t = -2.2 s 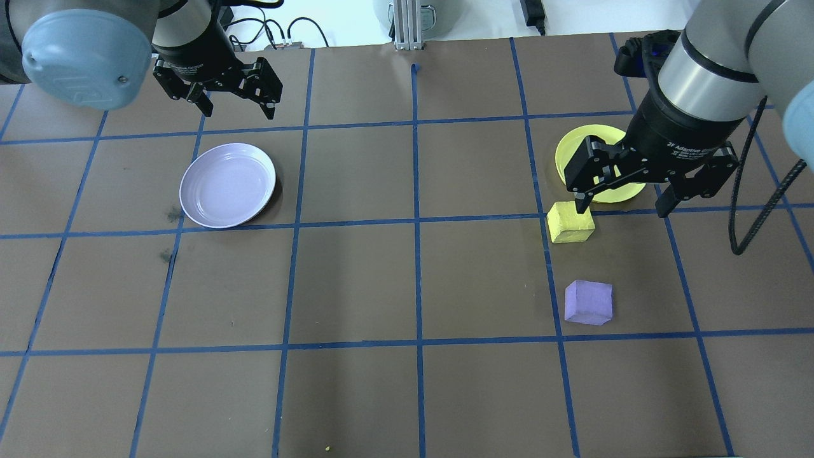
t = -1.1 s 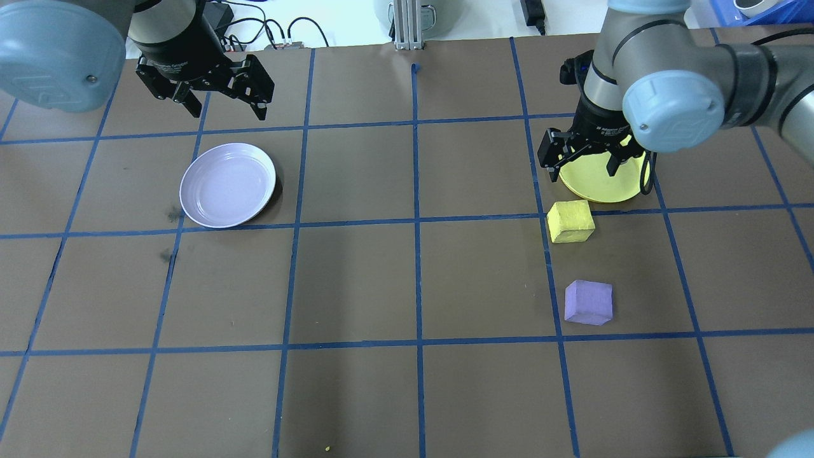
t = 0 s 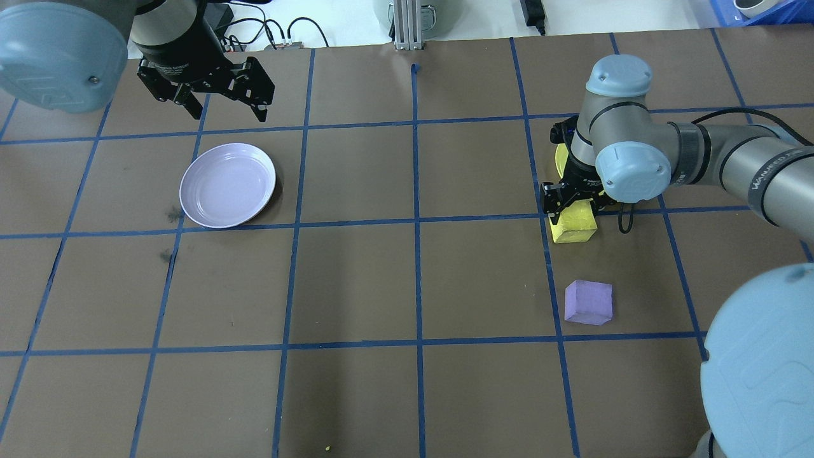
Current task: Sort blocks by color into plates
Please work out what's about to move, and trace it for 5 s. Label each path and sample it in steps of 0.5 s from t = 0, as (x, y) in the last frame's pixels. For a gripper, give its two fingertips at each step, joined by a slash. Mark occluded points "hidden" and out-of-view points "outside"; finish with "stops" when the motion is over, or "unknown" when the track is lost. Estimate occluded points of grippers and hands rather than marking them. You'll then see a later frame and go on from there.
yellow block: (574, 221) (576, 217) (598, 165) (604, 151) (599, 156) (599, 156) (599, 156) (599, 156) (599, 156) hidden (599, 156)
purple block: (589, 303) (589, 303) (589, 303) (589, 303) (589, 303) (589, 303) (589, 303) (589, 303) (573, 291) (483, 262) (387, 249)
right gripper: (555, 224)/(595, 214) (560, 217)/(597, 207) (579, 163)/(620, 154) (588, 148)/(628, 141) (584, 151)/(627, 152) (578, 185)/(631, 189) (566, 258)/(621, 266) (563, 297)/(615, 302) (552, 292)/(597, 294) (464, 258)/(504, 266) (371, 243)/(405, 257)

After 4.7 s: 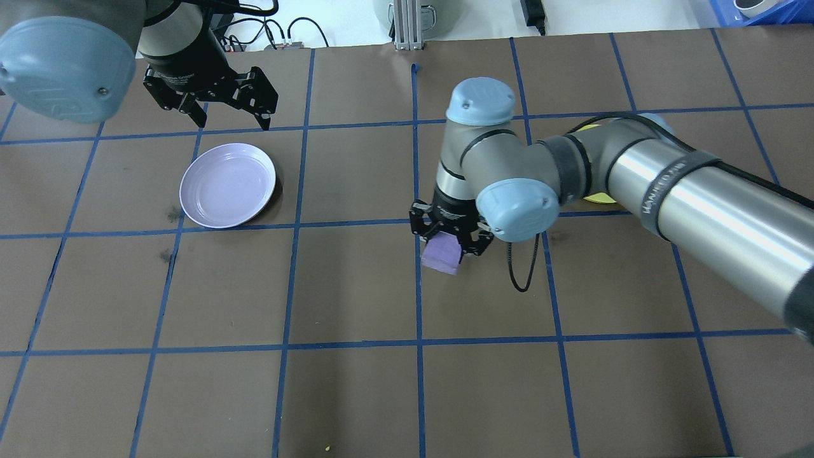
purple block: (443, 252) (360, 248) stops
left gripper: (203, 127)/(267, 130) (204, 127)/(267, 130) (205, 128)/(269, 131) (223, 141)/(285, 146) (263, 188)/(320, 198) (299, 231)/(352, 245) (313, 244)/(363, 259) (320, 249)/(368, 263) (325, 250)/(372, 264) (328, 256)/(371, 270) (339, 260)/(369, 270)
right gripper: (425, 246)/(463, 257) (344, 241)/(377, 257) (364, 224)/(409, 237) (428, 200)/(485, 209) (511, 166)/(579, 171) (543, 130)/(619, 132) (545, 122)/(622, 125) stops

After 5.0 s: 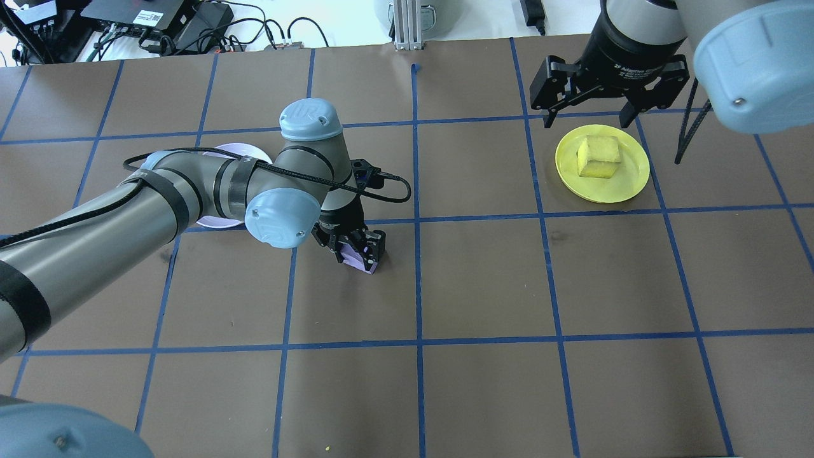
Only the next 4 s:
purple block: (361, 251) (343, 229) (293, 174) (231, 153) (220, 165) (238, 192) stops
left gripper: (340, 261)/(369, 270) (322, 241)/(347, 248) (268, 186)/(294, 192) (207, 166)/(233, 170) (196, 178)/(223, 179) (183, 173)/(231, 174) (178, 157)/(230, 159) (190, 149)/(252, 149) (196, 148)/(261, 146)

